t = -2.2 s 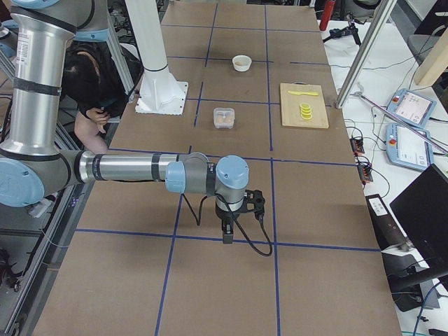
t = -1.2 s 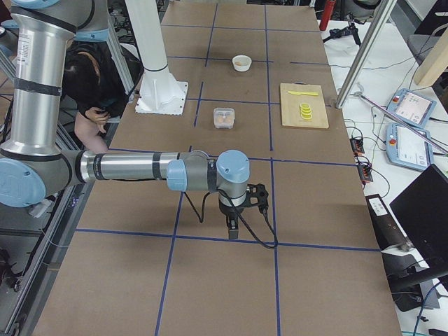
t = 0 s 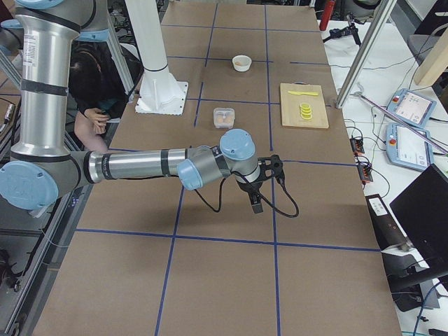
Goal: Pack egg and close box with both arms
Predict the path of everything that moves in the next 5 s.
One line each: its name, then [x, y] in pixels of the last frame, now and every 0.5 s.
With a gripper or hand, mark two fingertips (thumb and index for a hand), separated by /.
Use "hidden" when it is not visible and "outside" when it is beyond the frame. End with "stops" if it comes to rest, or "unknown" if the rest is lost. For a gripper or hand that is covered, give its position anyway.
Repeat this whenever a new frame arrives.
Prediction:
robot's left gripper: outside [270, 6]/[263, 9] [260, 28]/[254, 31] [250, 46]/[242, 50] [246, 54]/[239, 58] [246, 58]/[240, 62] [245, 60]/[238, 64] [243, 61]/[237, 65] stops

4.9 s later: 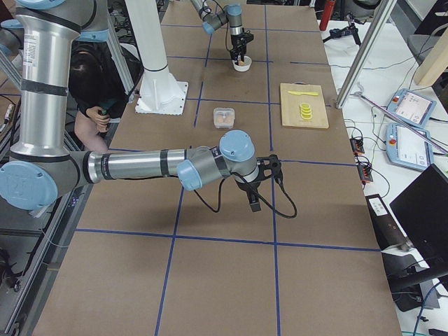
brown egg: [241, 63] [241, 63] [241, 63] [244, 59] [248, 55] [251, 54] [248, 62] [240, 77] [233, 93] [226, 102] [223, 106]
person's hand: [103, 110]/[109, 117] [102, 110]/[104, 116] [100, 110]/[100, 116] stops
robot's left gripper: [241, 64]/[236, 67] [241, 64]/[236, 68] [241, 64]/[237, 67] [242, 61]/[238, 64] [248, 56]/[243, 58] [251, 54]/[245, 55] [253, 61]/[246, 62] [241, 79]/[234, 81] [236, 94]/[228, 96] [230, 103]/[222, 106] [225, 108]/[217, 110]

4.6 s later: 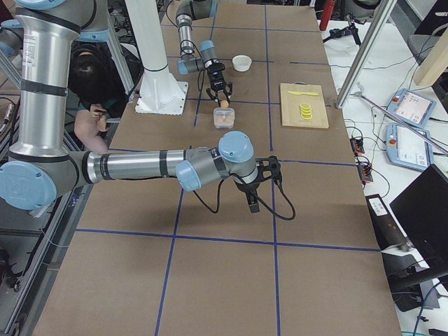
brown egg: [224, 104] [223, 107] [221, 109] [220, 111] stops
robot's left gripper: [228, 105]/[220, 107] [225, 109]/[217, 111] [224, 110]/[216, 112] [223, 111]/[215, 113] [222, 111]/[213, 114] [223, 110]/[210, 113] [232, 101]/[218, 104] [241, 84]/[225, 85] [263, 50]/[251, 53] [276, 18]/[269, 24] [263, 11]/[258, 18]

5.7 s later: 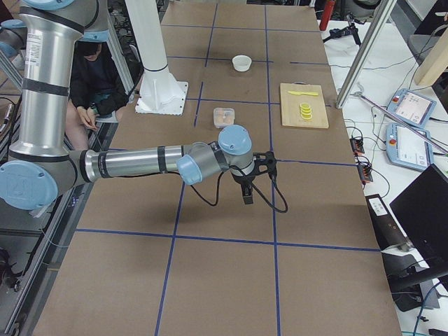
person's hand: [92, 123]/[95, 129] [88, 123]/[90, 129] [86, 123]/[87, 129] [97, 120]/[102, 128] [96, 118]/[99, 125] [95, 115]/[97, 122] [95, 112]/[95, 119] [97, 111]/[99, 117] [99, 109]/[103, 115] stops
robot's right gripper: [247, 178]/[250, 200] [236, 148]/[238, 167] [227, 128]/[228, 144] [228, 101]/[227, 116] [230, 99]/[229, 114] [238, 115]/[238, 129] [244, 150]/[249, 166] [238, 194]/[247, 214] [220, 218]/[224, 242] [218, 219]/[221, 244] [216, 226]/[218, 251]

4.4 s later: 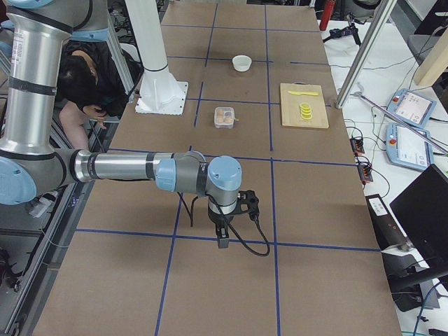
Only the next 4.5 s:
person's hand: [100, 108]/[106, 114] [100, 108]/[106, 114] [101, 108]/[106, 114] [101, 108]/[106, 114] [100, 108]/[105, 114] [100, 108]/[105, 114] [100, 109]/[105, 116] [101, 110]/[104, 117] [106, 103]/[110, 110] [113, 92]/[119, 99]
robot's left gripper: outside outside outside outside/[245, 2] stops
robot's right gripper: [218, 219]/[221, 244] [217, 222]/[220, 247] [213, 228]/[215, 254] [213, 227]/[215, 253] [213, 227]/[214, 253] [214, 226]/[216, 252] stops

